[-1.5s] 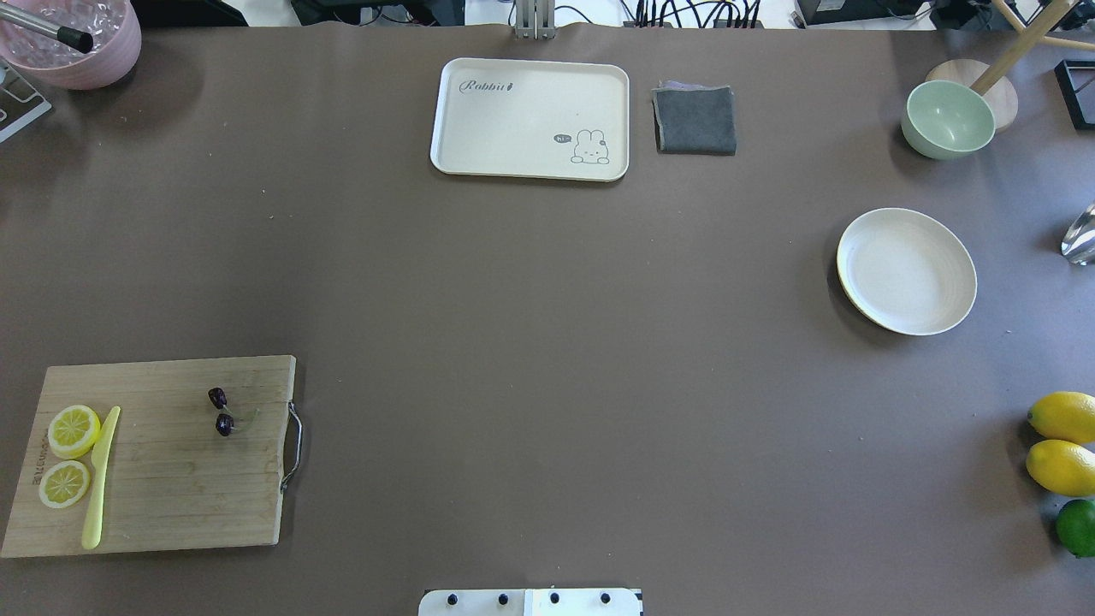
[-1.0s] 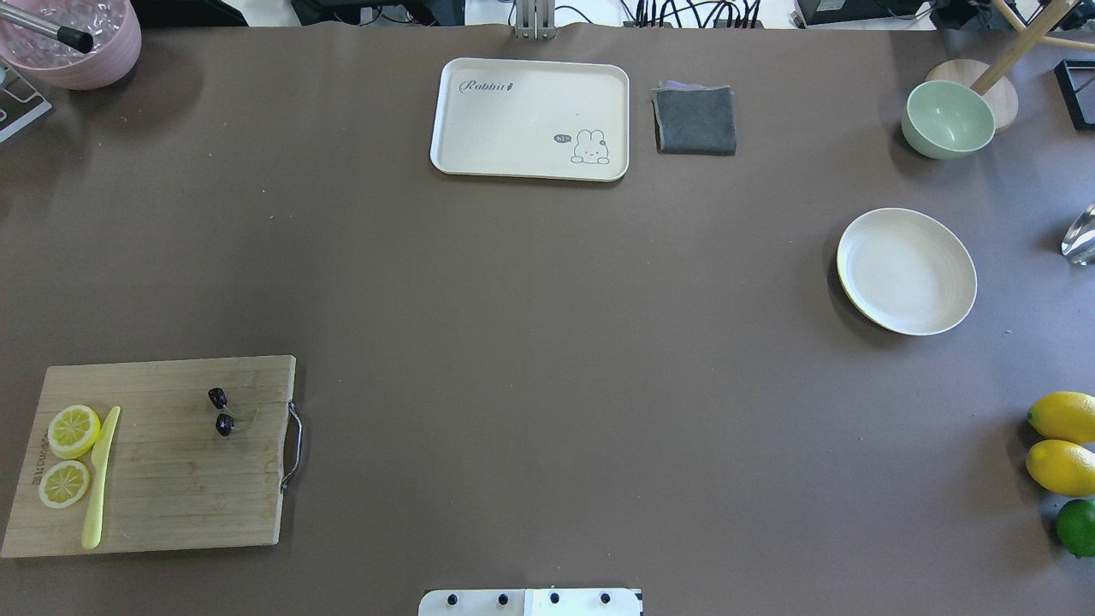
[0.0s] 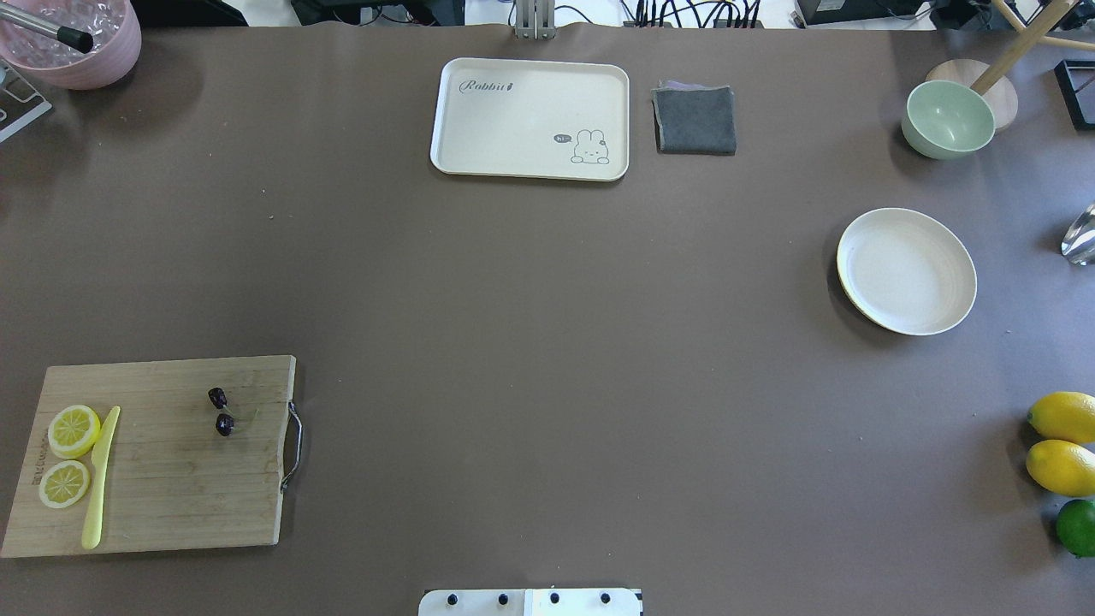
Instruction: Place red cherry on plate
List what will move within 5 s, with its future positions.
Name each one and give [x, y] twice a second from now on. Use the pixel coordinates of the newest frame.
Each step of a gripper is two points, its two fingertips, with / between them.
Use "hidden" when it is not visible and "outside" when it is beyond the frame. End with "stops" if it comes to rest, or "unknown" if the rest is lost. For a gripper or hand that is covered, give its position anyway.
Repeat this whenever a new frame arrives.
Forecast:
round white plate: [907, 270] [907, 270] [907, 270] [907, 270] [907, 270] [907, 270] [907, 270] [901, 285] [875, 276] [717, 235] [586, 288]
robot's right gripper: outside outside outside outside [1019, 256]/[1072, 259] [961, 270]/[999, 275] [981, 286]/[1001, 289] [982, 282]/[984, 283] [936, 254]/[938, 255] [801, 246]/[803, 247] [645, 299]/[647, 300]

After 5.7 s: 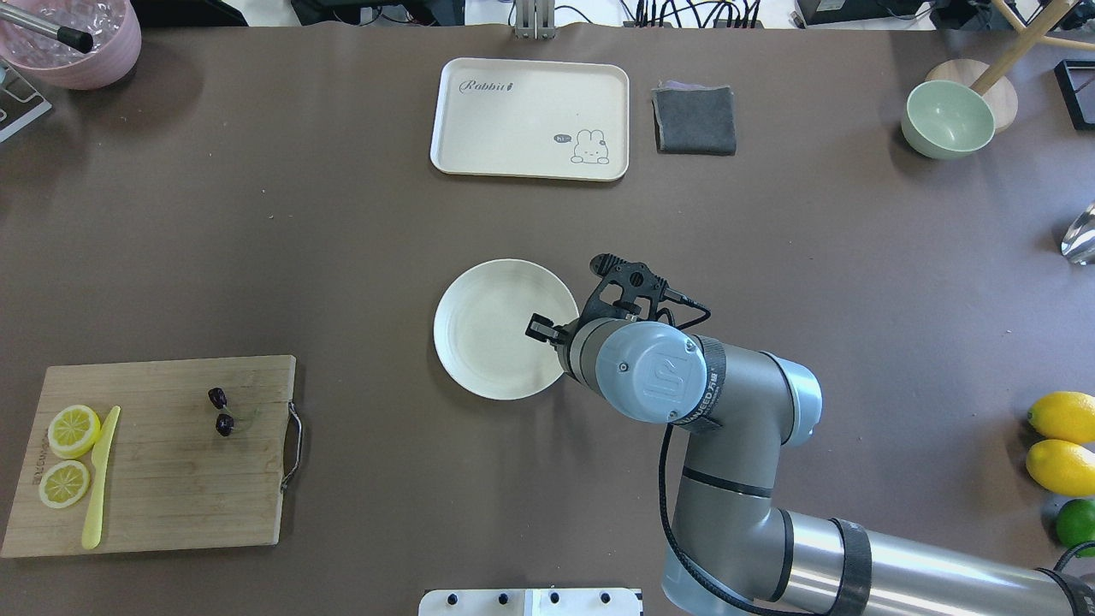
pair of dark red cherries: [222, 411] [222, 411] [222, 411] [222, 411] [222, 411] [222, 411] [226, 410] [233, 409] [299, 381] [400, 337] [471, 315]
robot's left gripper: outside outside outside [81, 310]/[134, 308] [183, 391]/[240, 393] [210, 410]/[251, 412] [223, 416]/[252, 418] [236, 414]/[242, 414] [285, 392]/[290, 392] [413, 334]/[418, 334] [478, 303]/[485, 301]
robot's right gripper: [566, 328]/[580, 334] [586, 263]/[646, 287] [742, 201]/[812, 214] [934, 165]/[1008, 169] [1077, 164]/outside outside outside outside outside outside outside

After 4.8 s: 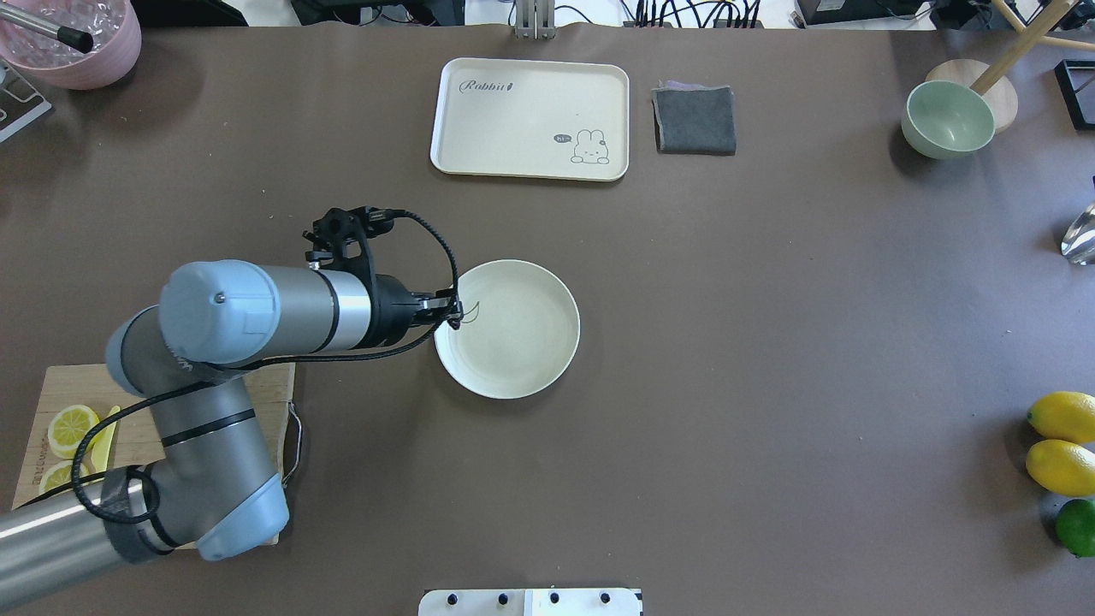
pair of dark red cherries: [457, 311] [490, 321] stops
robot's left gripper: [464, 309]/[469, 308] [465, 304]/[503, 295] [395, 274]/[459, 261] [163, 162]/[239, 173] outside outside outside outside outside stops

